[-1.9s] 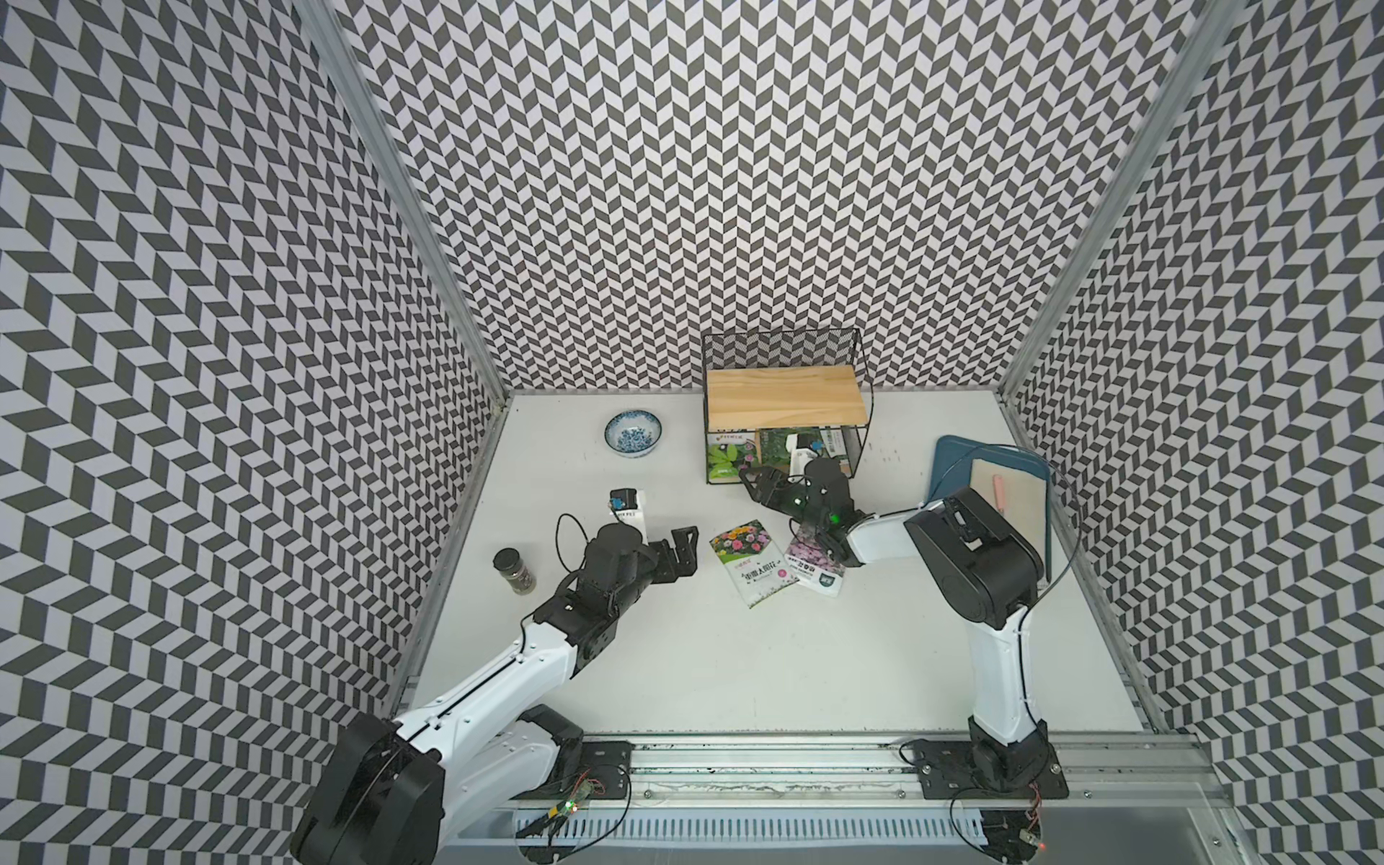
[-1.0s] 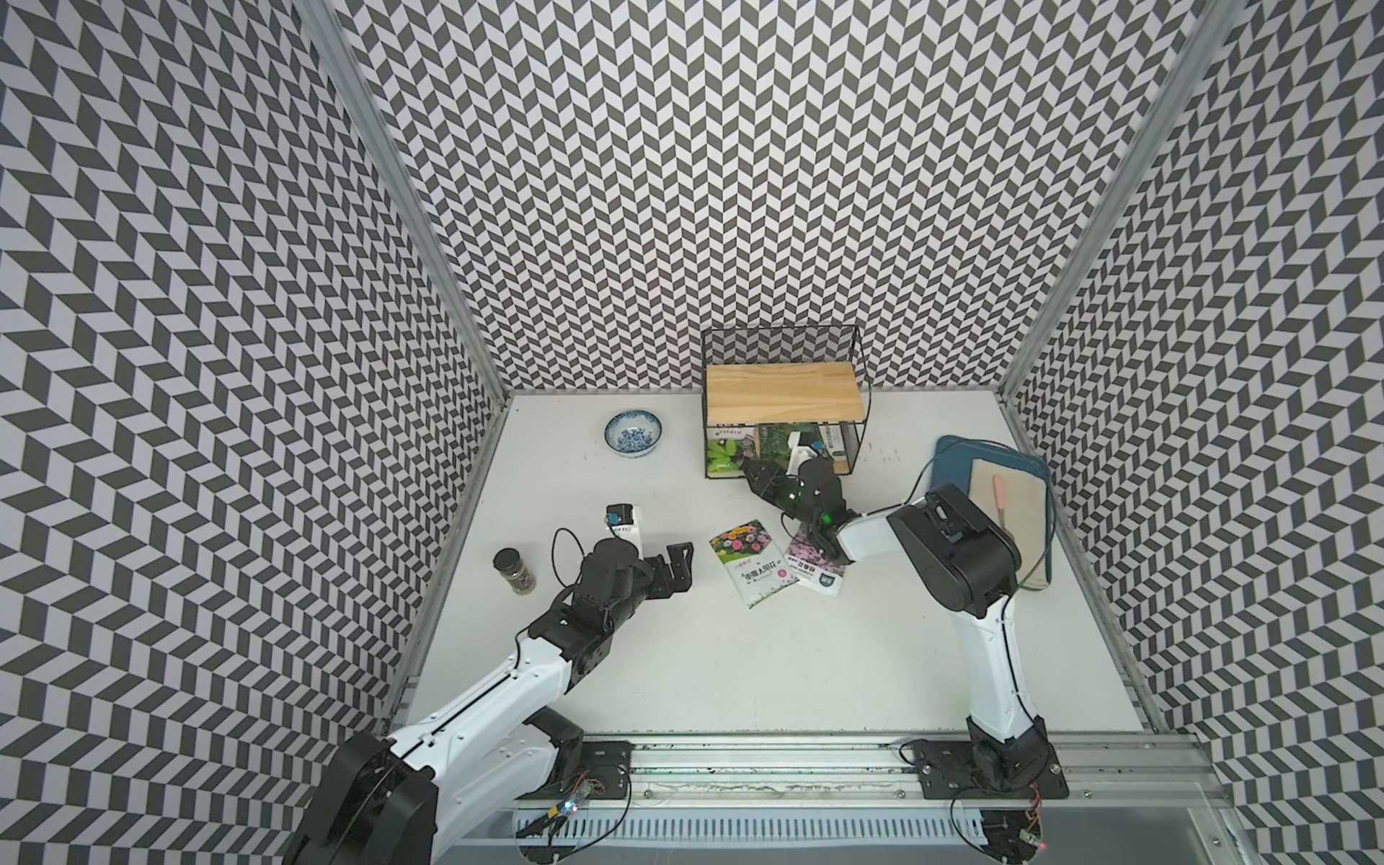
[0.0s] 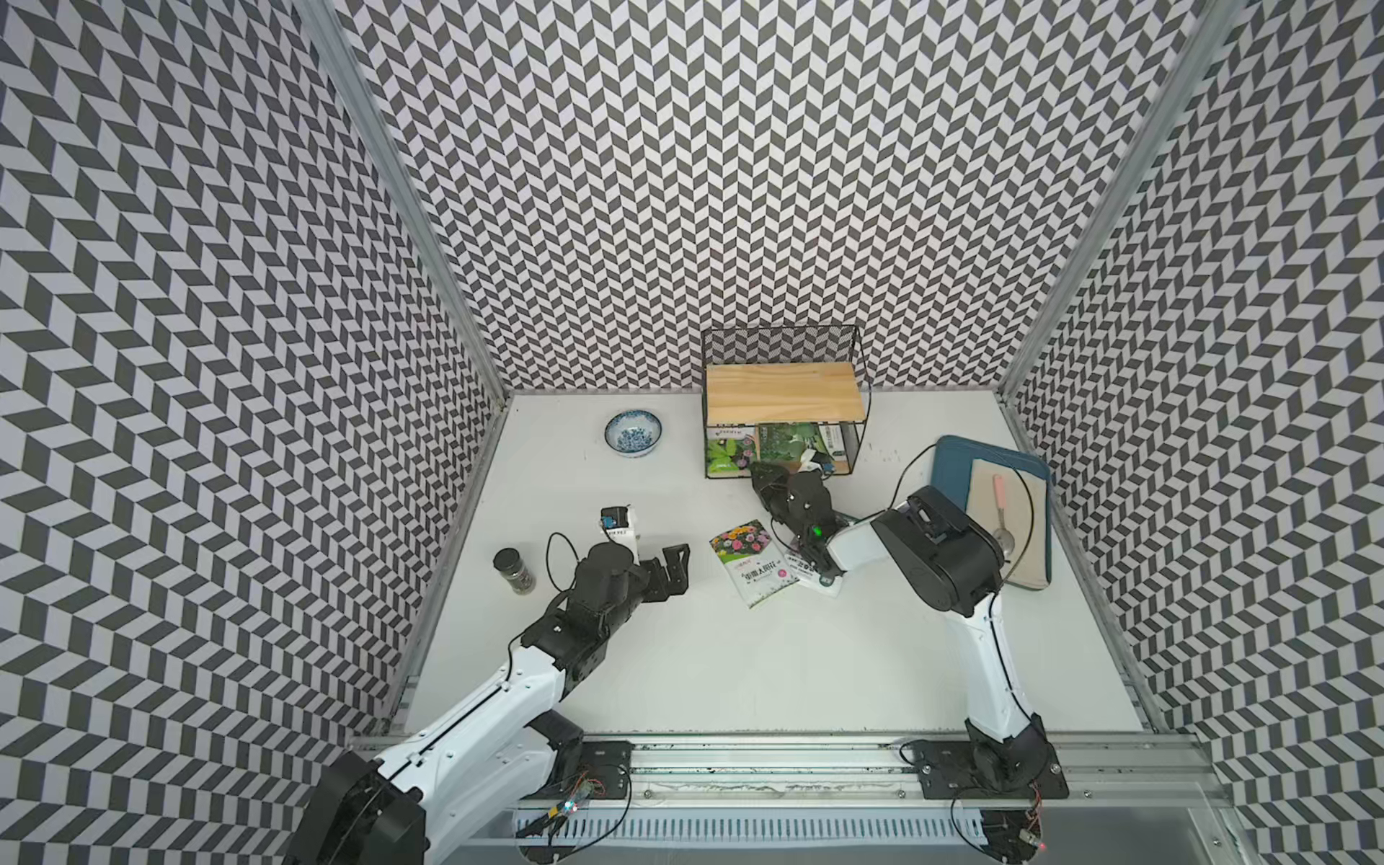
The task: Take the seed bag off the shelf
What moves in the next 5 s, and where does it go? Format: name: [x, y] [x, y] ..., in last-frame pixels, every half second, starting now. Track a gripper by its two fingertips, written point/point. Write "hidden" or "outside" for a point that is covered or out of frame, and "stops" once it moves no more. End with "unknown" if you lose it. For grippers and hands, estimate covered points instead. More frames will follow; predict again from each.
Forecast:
robot's right gripper: [752, 464]/[756, 472] [749, 451]/[751, 458] [746, 451]/[747, 458] [744, 451]/[746, 460] [745, 458]/[748, 467] [750, 471]/[754, 482] [746, 465]/[756, 487] [744, 467]/[748, 478] [745, 470]/[745, 471] [752, 479]/[752, 480] [738, 491]/[739, 492]

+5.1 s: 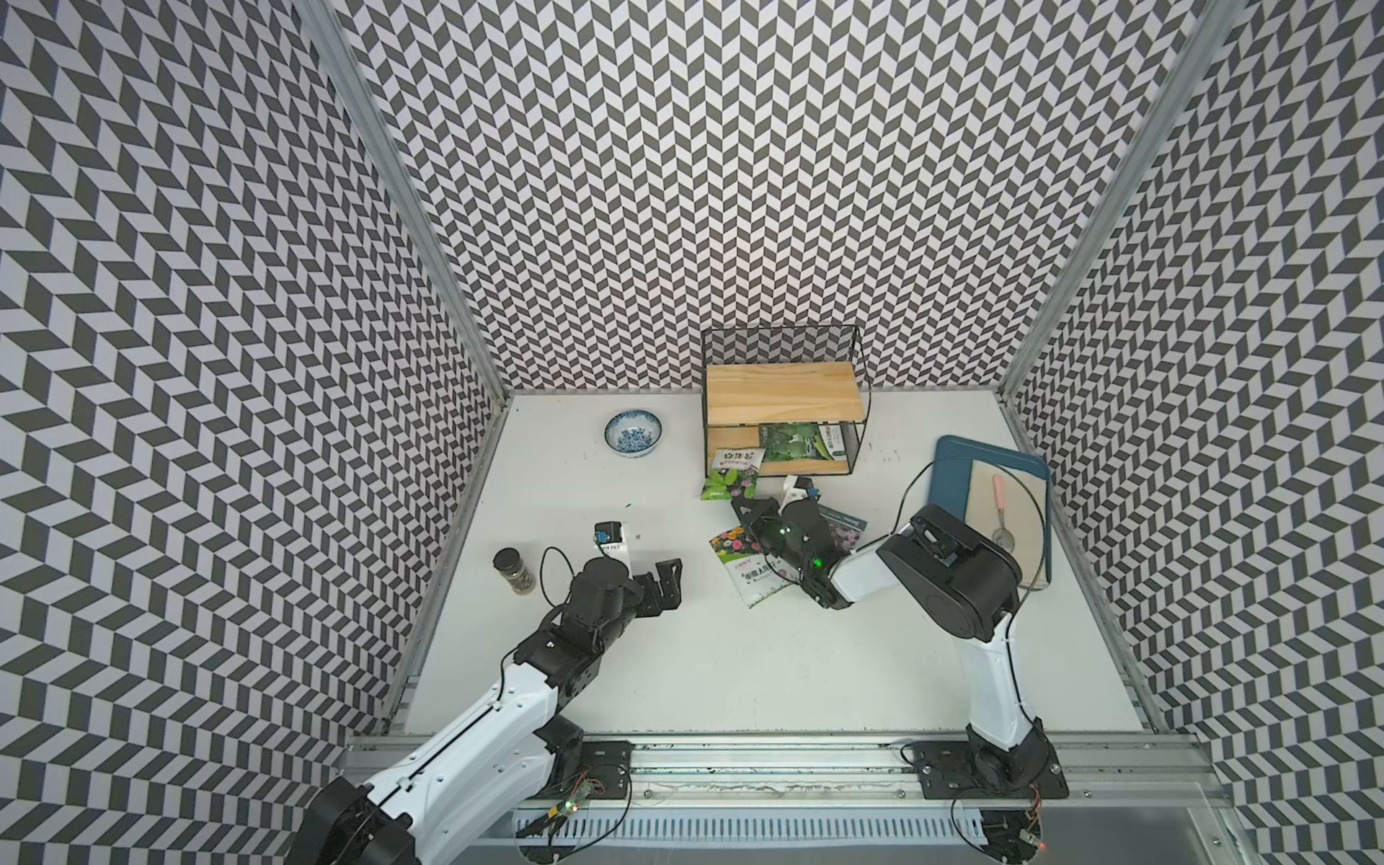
light green and white seed bag: [733, 474] [729, 487] [729, 489] [729, 489] [729, 489] [726, 490] [716, 496] [683, 523] [666, 525] [650, 525] [649, 525]
robot's right gripper: [736, 499]/[736, 500] [709, 528]/[710, 529] [699, 557]/[703, 561] [732, 492]/[745, 504] [750, 479]/[768, 487] [740, 484]/[756, 491] [737, 498]/[739, 498] [701, 526]/[702, 526] [670, 517]/[671, 517] [655, 522]/[669, 524] [734, 496]/[758, 507]

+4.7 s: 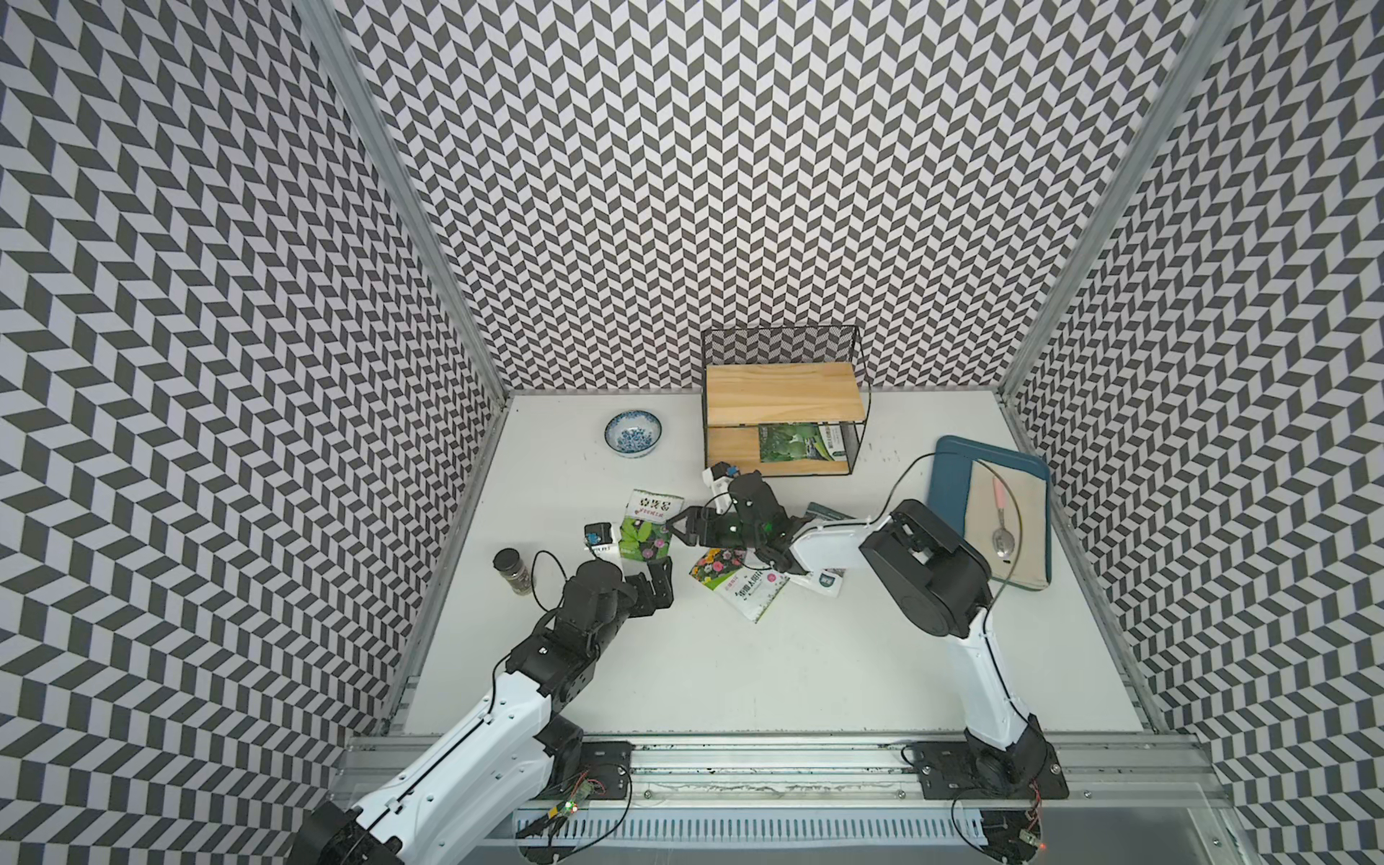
robot's right gripper: [669, 521]/[692, 525] [781, 477]/[802, 494] [801, 445]/[816, 464] [807, 444]/[818, 463] [801, 453]/[807, 468] [794, 439]/[798, 457] [792, 456]/[794, 469] [791, 451]/[793, 464] stops

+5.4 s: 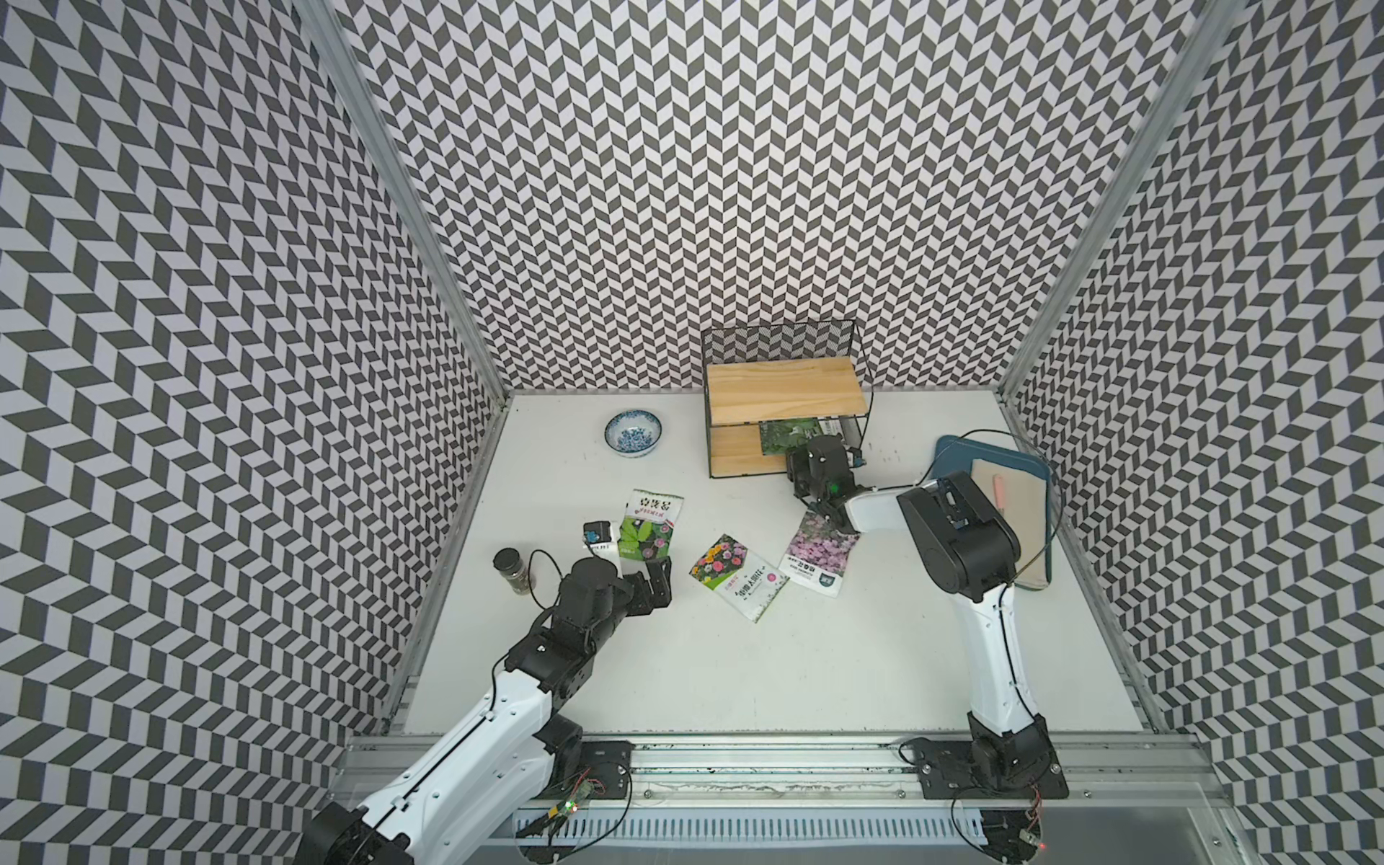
dark green leafy seed bag: [800, 435] [796, 439] [787, 442] [784, 455] [778, 493] [773, 518] stops
robot's right gripper: [789, 450]/[790, 452] [789, 455]/[789, 457] [781, 453]/[782, 454] [782, 473]/[783, 474] [785, 518]/[785, 519] [779, 550]/[780, 551] [771, 549]/[772, 550] [765, 557]/[766, 558] [780, 536]/[781, 537] [774, 544]/[775, 545] [788, 549]/[789, 549]

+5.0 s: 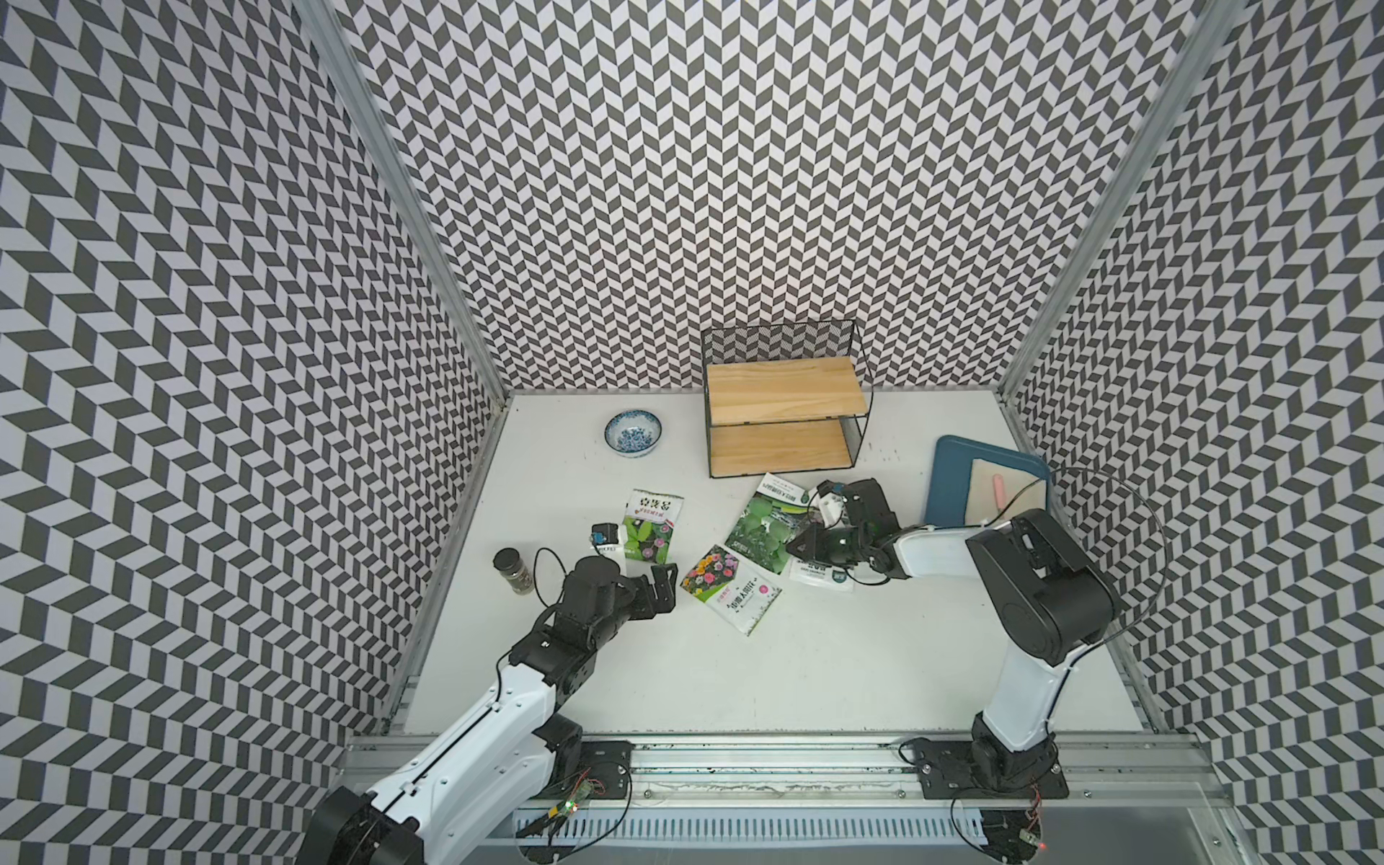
dark green leafy seed bag: [770, 523] [785, 528] [802, 535] stops
multicolored flower seed bag: [731, 588] [731, 588] [731, 588] [731, 588] [731, 588] [728, 588] [725, 582] [729, 557] stops
purple flower seed bag: [826, 543] [841, 541] [861, 533] [872, 529] stops
robot's left gripper: [627, 573]/[676, 568] [634, 578]/[683, 575] [635, 578]/[683, 575] [633, 576]/[683, 574] [620, 545]/[672, 534] [611, 549]/[663, 537] [604, 546]/[657, 533] [603, 550]/[655, 536] [602, 550]/[654, 535] [585, 508]/[640, 494] [552, 497]/[606, 486]
robot's right gripper: [788, 549]/[789, 549] [805, 552]/[806, 552] [828, 553]/[841, 553] [819, 537]/[842, 534] [734, 575]/[757, 560] [723, 592]/[755, 566] [719, 586]/[736, 573] [725, 546]/[745, 546] [716, 522]/[752, 525] [883, 467]/[933, 484] [923, 481]/[977, 493]

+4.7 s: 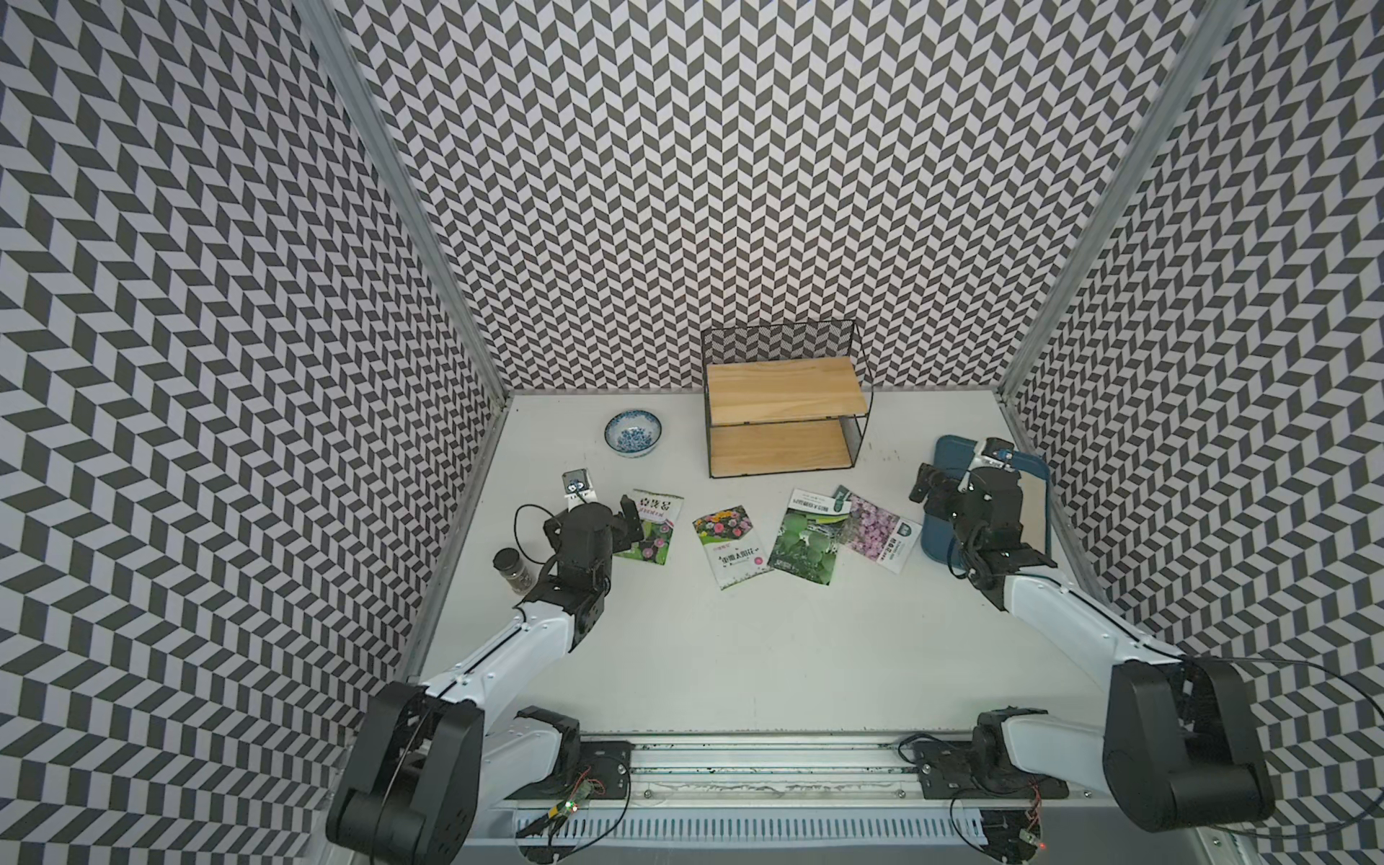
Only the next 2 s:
robot's right gripper: [921, 467]/[972, 485] [917, 490]/[971, 498] [909, 507]/[964, 507] [908, 489]/[962, 488] [907, 490]/[961, 489]

